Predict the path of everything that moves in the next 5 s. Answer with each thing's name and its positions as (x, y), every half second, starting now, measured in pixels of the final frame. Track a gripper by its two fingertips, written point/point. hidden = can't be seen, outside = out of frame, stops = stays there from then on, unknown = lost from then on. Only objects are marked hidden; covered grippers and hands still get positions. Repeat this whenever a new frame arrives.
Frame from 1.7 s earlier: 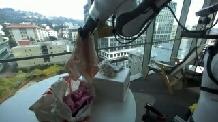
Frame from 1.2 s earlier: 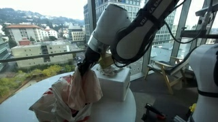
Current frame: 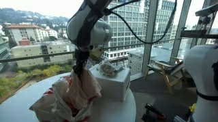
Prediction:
peach cloth: (83, 89) (83, 96) (81, 100) (80, 102) (77, 103) (78, 104) (78, 105) stops
white and red plastic bag: (62, 102) (62, 102) (60, 103) (59, 104) (58, 106) (59, 106) (60, 104) stops
gripper: (80, 76)/(79, 77) (79, 85)/(79, 86) (71, 93)/(70, 94) (69, 100)/(69, 100) (67, 106)/(67, 107) (68, 106)/(68, 110) (67, 91)/(67, 100) (84, 81)/(83, 89) (89, 85)/(90, 94) (85, 90)/(85, 99) (86, 95)/(87, 104)

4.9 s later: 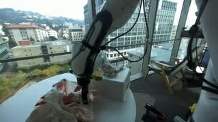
peach cloth: (78, 106) (78, 106) (76, 106) (72, 108) (68, 111) (67, 111) (67, 109) stops
gripper: (86, 94)/(86, 103) (86, 99)/(86, 103) (83, 97)/(83, 98) (72, 98)/(72, 100) (66, 109)/(66, 111) (65, 109)/(65, 112) (62, 100)/(60, 108) (71, 82)/(66, 89) (91, 64)/(84, 68) (105, 63)/(97, 66) (111, 69)/(104, 71)

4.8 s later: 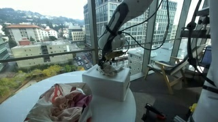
off-white cloth: (110, 69) (102, 69) (94, 69) (88, 74) (84, 82) (80, 90) (71, 97) (66, 105) (64, 106) stops
gripper: (110, 66)/(102, 69) (109, 71)/(105, 73) (99, 69)/(97, 69) (82, 65)/(80, 66) (78, 73)/(76, 74) (83, 83)/(82, 85) (69, 92)/(68, 94) (63, 100)/(62, 103) (64, 108)/(64, 110) (64, 98)/(63, 106) (73, 92)/(70, 100)

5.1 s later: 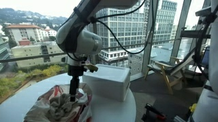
off-white cloth: (64, 106) (63, 106) (63, 106) (63, 107) (63, 109) (63, 110) (65, 108) (67, 104) hidden hidden (72, 100)
white and red plastic bag: (60, 105) (60, 105) (60, 105) (60, 106) (60, 107) (60, 107) (61, 107) (63, 105) (65, 105) (66, 104) (70, 105)
magenta cloth: (81, 101) (81, 101) (81, 101) (81, 101) hidden hidden hidden (85, 98) hidden hidden (93, 97)
gripper: (75, 93)/(73, 101) (78, 110)/(83, 119) (78, 119)/outside outside outside outside outside (93, 116)/(93, 116) (92, 93)/(92, 93) (90, 84)/(90, 84) (92, 108)/(92, 109)

